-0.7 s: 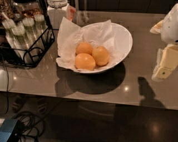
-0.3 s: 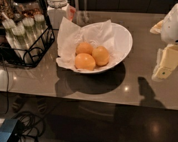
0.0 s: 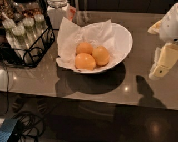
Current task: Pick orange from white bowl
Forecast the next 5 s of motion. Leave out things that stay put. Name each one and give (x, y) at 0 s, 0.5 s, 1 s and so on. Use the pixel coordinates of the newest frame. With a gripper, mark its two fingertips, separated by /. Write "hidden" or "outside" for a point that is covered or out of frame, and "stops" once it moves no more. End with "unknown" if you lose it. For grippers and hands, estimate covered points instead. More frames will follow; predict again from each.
robot gripper: (149, 31)/(151, 77) (122, 31)/(125, 66) (112, 31)/(115, 62) (110, 31)/(113, 62) (108, 32)/(110, 62) (105, 33)/(106, 59) (103, 36)/(104, 60) (101, 39)/(102, 63) (97, 44)/(99, 64) (95, 47)/(97, 64) (96, 48)/(96, 62)

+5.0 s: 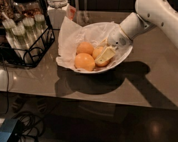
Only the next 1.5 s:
orange: (101, 57) (103, 56) (102, 53) (99, 47)
robot gripper: (96, 48)/(96, 62) (98, 47)/(98, 61) (97, 42)/(99, 57) (94, 36)/(98, 51)

